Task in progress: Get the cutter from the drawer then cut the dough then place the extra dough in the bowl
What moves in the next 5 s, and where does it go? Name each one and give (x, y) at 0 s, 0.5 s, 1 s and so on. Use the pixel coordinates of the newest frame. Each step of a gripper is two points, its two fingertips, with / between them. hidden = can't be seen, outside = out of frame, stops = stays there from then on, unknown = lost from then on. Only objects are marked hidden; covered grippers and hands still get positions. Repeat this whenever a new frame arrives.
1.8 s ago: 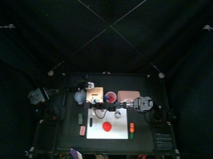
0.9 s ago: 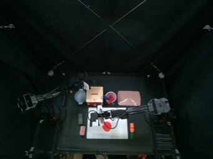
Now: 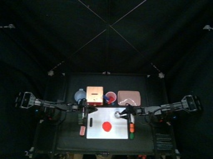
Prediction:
round metal dough cutter: (117, 115) (117, 115) (117, 115) (117, 115) (117, 115) (116, 116) (115, 117) stops
left gripper: (98, 109)/(98, 110) (101, 110)/(101, 111) (104, 110)/(104, 112) stops
right gripper: (119, 114)/(119, 117) (121, 111)/(121, 116) (123, 108)/(122, 116) (121, 111)/(120, 116) (119, 113)/(119, 116) (117, 114)/(117, 116) (115, 115)/(116, 117) stops

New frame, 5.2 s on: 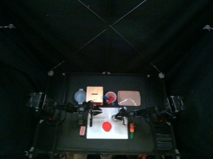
round metal dough cutter: (114, 118) (110, 120) (109, 123) (107, 125) stops
left gripper: (102, 110)/(102, 112) (102, 110)/(102, 112) (102, 110)/(102, 112) (102, 110)/(102, 112) (102, 110)/(102, 112) (102, 110)/(102, 112) (101, 111)/(101, 114) (101, 114)/(101, 117) (101, 116)/(101, 120) (102, 120)/(101, 125) (103, 122)/(102, 127)
right gripper: (114, 117)/(114, 118) (110, 119)/(110, 120) (108, 122)/(109, 123) (107, 124)/(108, 126) (107, 124)/(108, 126) (107, 124)/(108, 126) (108, 124)/(109, 127) (109, 123)/(110, 127) (111, 123)/(111, 128) (111, 120)/(111, 125) (111, 121)/(111, 126)

